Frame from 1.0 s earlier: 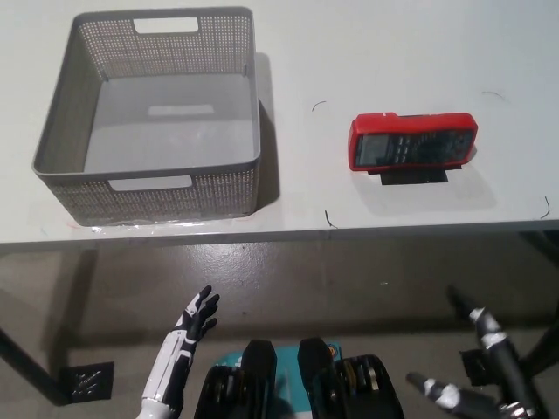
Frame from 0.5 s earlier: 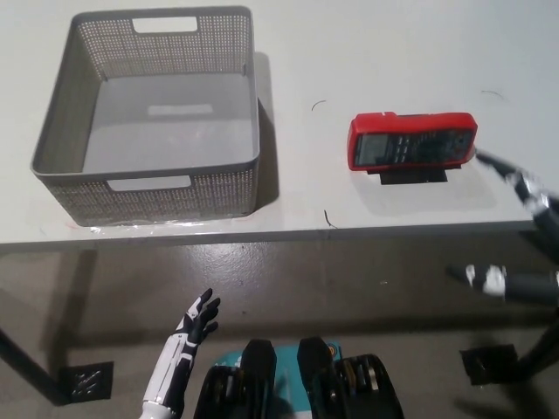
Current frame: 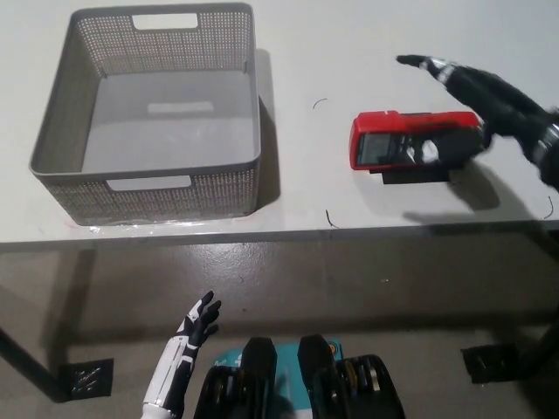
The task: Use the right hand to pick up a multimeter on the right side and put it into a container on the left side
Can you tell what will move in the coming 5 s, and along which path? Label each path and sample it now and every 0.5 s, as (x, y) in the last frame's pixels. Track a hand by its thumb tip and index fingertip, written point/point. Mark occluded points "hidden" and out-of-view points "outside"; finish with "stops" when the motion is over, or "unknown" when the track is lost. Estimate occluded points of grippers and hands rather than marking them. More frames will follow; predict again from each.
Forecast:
red multimeter: (413, 141) (413, 141) (413, 141) (413, 141) (417, 138) (426, 133) (460, 122) (455, 107) (417, 72) (393, 21) (298, 0)
left robot hand: (218, 312)/(211, 292) (218, 313)/(212, 294) (219, 314)/(213, 294) (220, 314)/(215, 294) (224, 307)/(218, 287) (224, 309)/(219, 288) (223, 313)/(219, 292) (222, 325)/(218, 304) (221, 336)/(217, 314) (223, 341)/(219, 319) (229, 348)/(226, 326)
right robot hand: (402, 155)/(397, 58) (379, 137)/(384, 63) (382, 157)/(393, 91) (390, 177)/(401, 112) (404, 162)/(404, 112) (411, 141)/(434, 107) (449, 120)/(482, 111) (456, 94)/(481, 99) (424, 61)/(446, 69) (396, 17)/(421, 20) (291, 0)/(322, 0)

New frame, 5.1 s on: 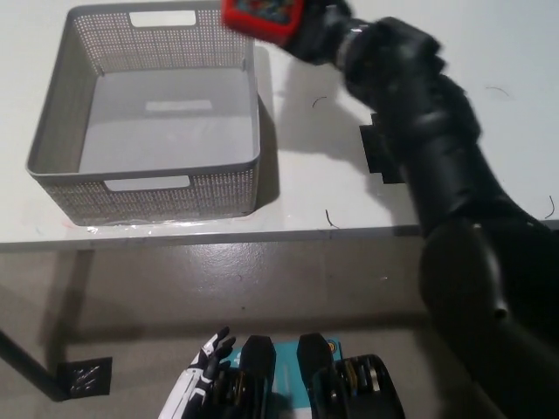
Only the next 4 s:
red multimeter: (269, 0) (155, 27) (183, 72) (171, 89) (157, 141) (154, 152) stops
left robot hand: (231, 349)/(228, 328) (238, 351)/(236, 331) (246, 347)/(245, 326) (256, 349)/(255, 329) (262, 357)/(260, 337) (261, 360)/(259, 339) (260, 360)/(258, 339) (241, 338)/(239, 316) (235, 325)/(231, 304)
right robot hand: (260, 0)/(293, 0) (137, 12)/(177, 9) (167, 82)/(202, 52) (178, 60)/(215, 25) (191, 41)/(229, 4) (295, 58)/(342, 0) (388, 166)/(432, 87) (411, 324)/(452, 225) (383, 387)/(417, 314)

